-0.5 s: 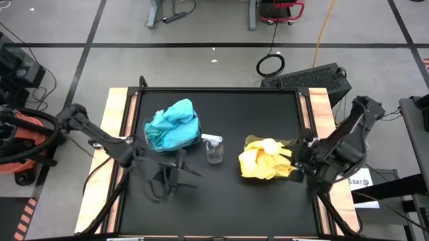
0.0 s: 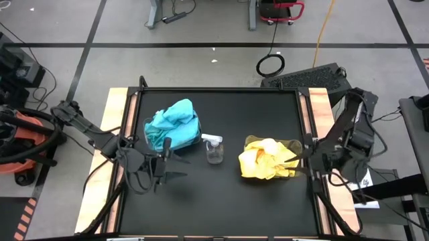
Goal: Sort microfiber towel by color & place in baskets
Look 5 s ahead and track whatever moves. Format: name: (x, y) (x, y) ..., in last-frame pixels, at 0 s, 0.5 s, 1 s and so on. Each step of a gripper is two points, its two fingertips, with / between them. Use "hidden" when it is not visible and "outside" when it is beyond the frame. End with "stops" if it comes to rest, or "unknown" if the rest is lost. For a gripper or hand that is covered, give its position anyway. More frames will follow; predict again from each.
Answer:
robot's left gripper: (190, 164)/(188, 175) (195, 154)/(192, 165) (188, 132)/(188, 143) (174, 129)/(174, 139) (170, 129)/(171, 138) stops
robot's right gripper: (286, 167)/(285, 162) (284, 167)/(282, 162) (287, 154)/(286, 149) (283, 147)/(283, 143) (274, 151)/(274, 146) stops

